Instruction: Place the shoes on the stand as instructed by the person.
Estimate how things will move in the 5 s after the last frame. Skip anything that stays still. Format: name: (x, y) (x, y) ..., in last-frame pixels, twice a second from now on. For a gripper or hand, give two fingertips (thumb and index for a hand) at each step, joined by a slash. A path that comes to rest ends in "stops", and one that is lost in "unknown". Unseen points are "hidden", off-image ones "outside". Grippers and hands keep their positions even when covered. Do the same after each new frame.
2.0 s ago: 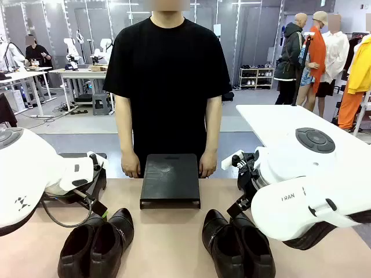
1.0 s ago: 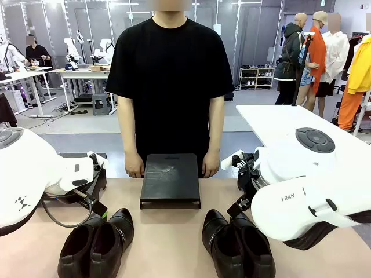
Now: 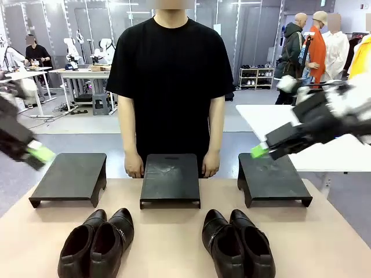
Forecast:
hand on the left: (143, 174)/(140, 178) (145, 173)/(143, 178) (151, 170)/(148, 174) (149, 173)/(146, 178) (145, 175)/(142, 181) (139, 178)/(134, 184) (137, 179)/(133, 184) (145, 177)/(141, 182) (151, 173)/(147, 179) stops
hand on the right: (203, 173)/(205, 178) (209, 173)/(210, 177) (217, 174)/(220, 178) (229, 149)/(235, 153) (233, 116)/(244, 116) (227, 107)/(243, 108) (223, 133)/(241, 143) (225, 129)/(242, 141) (224, 128)/(242, 139) (225, 126)/(243, 139) (226, 125)/(243, 138)
robot's left gripper: (50, 160)/(44, 167) outside outside outside stops
robot's right gripper: (271, 158)/(254, 154) outside outside outside outside outside outside outside outside (321, 181)/(304, 171) (282, 207)/(256, 204)

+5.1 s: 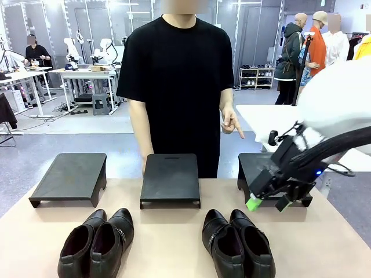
pair of black leather shoes: (239, 246) (239, 246) (239, 246) (239, 246) (239, 246) (240, 247) (259, 227) (282, 202) (304, 182) (304, 187) (298, 180)
robot's right gripper: (277, 210)/(250, 208) (258, 226)/(231, 224) (255, 235)/(227, 233) (252, 248)/(223, 248) (244, 259)/(234, 261) (244, 257)/(240, 258) (255, 243)/(253, 243) (289, 207)/(287, 207) (311, 188)/(308, 189) (310, 193)/(308, 193) (304, 184)/(302, 184)

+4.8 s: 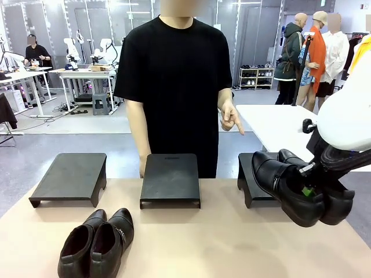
pair of black leather shoes: (303, 188) (290, 167) (278, 158) (274, 163) (273, 166) stops
hand on the left: (150, 173)/(146, 178) (150, 173)/(146, 178) (151, 173)/(147, 178) (151, 173)/(147, 178) (151, 173)/(147, 178) (151, 173)/(147, 178) (154, 171)/(150, 177) (158, 168)/(155, 174) (168, 166)/(165, 172) (169, 166)/(165, 172) (163, 166)/(159, 171)
hand on the right: (225, 120)/(243, 135) (225, 121)/(244, 134) (226, 121)/(245, 134) (227, 120)/(245, 134) (227, 122)/(245, 136) (228, 122)/(246, 136) (226, 126)/(237, 136) (231, 154)/(236, 158) (233, 166)/(236, 169) (236, 167)/(239, 170) (229, 170)/(232, 174)
robot's right gripper: (309, 192)/(307, 193) (295, 173)/(293, 173) (283, 165)/(281, 165) (279, 169)/(277, 169) (280, 171)/(272, 170) (286, 166)/(266, 165) (288, 162)/(266, 161) (288, 163)/(265, 162) (287, 162)/(265, 161) (296, 158)/(274, 152) (349, 196)/(339, 178)

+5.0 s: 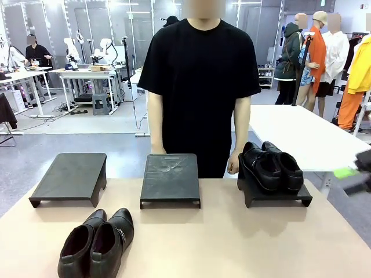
hand on the left: (163, 166)/(159, 171) (150, 166)/(147, 171) (130, 164)/(133, 163) (104, 92)/(97, 85) (98, 79)/(83, 76) (108, 118)/(89, 126) (113, 134)/(92, 146) (114, 134)/(93, 145) (116, 133)/(94, 144) stops
hand on the right: (229, 170)/(232, 174) (213, 176)/(216, 180) (200, 174)/(202, 179) (195, 173)/(198, 178) (193, 172)/(197, 177) (194, 172)/(198, 178) (195, 173)/(200, 178) (201, 175)/(205, 180) (205, 176)/(209, 181) stops
robot's left gripper: outside outside outside outside outside outside outside (19, 174)/outside (74, 218)/(40, 227) (93, 229)/(59, 232) (105, 237)/(73, 239)
robot's right gripper: (349, 196)/(339, 178) outside outside stops

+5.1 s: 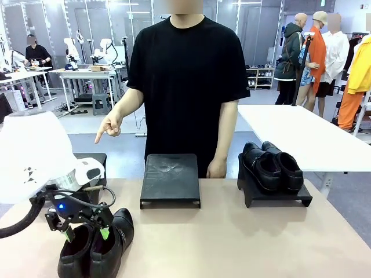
pair of black leather shoes: (96, 246) (96, 246) (96, 246) (96, 245) (77, 228) (36, 197) (29, 188) (30, 186) (47, 167) (61, 164) (68, 165)
hand on the left: (118, 131)/(96, 143) (118, 130)/(97, 141) (119, 129)/(97, 141) (119, 129)/(98, 140) (119, 129)/(98, 141) (119, 129)/(97, 140) (119, 128)/(98, 140) (119, 128)/(98, 141) (119, 125)/(97, 137) (119, 120)/(97, 132) (118, 120)/(96, 132)
robot's left gripper: (107, 239)/(75, 240) (103, 249)/(86, 250) (99, 253)/(90, 253) (96, 252)/(94, 252) (74, 229)/(71, 229) (23, 197)/(21, 197) (16, 196)/(13, 196) (19, 191)/(17, 191) (46, 165)/(43, 165) (61, 166)/(59, 166) (66, 169)/(64, 169)

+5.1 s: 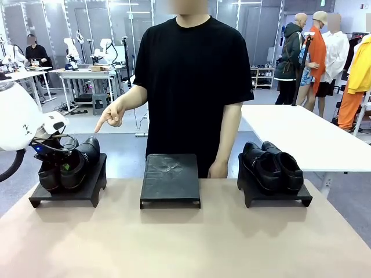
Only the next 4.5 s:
hand on the left: (117, 120)/(95, 132) (117, 122)/(95, 133) (122, 125)/(103, 136) (151, 147)/(146, 152) (159, 158)/(155, 162) (151, 165)/(147, 170) (141, 173)/(138, 176) (136, 176)/(132, 180) (138, 176)/(134, 180) (141, 176)/(137, 180)
hand on the right: (208, 178)/(212, 182) (208, 178)/(212, 182) (213, 177)/(216, 182) (221, 176)/(225, 181) (221, 175)/(224, 180) (212, 175)/(215, 179) (201, 176)/(205, 179) (199, 175)/(202, 178) (199, 175)/(202, 178) (203, 175)/(205, 179)
robot's left gripper: (67, 169)/(65, 169) (77, 168)/(58, 169) (78, 164)/(55, 164) (79, 160)/(56, 161) (79, 162)/(56, 162) (79, 162)/(56, 162) (76, 159)/(53, 160) (37, 149)/(20, 160) outside outside

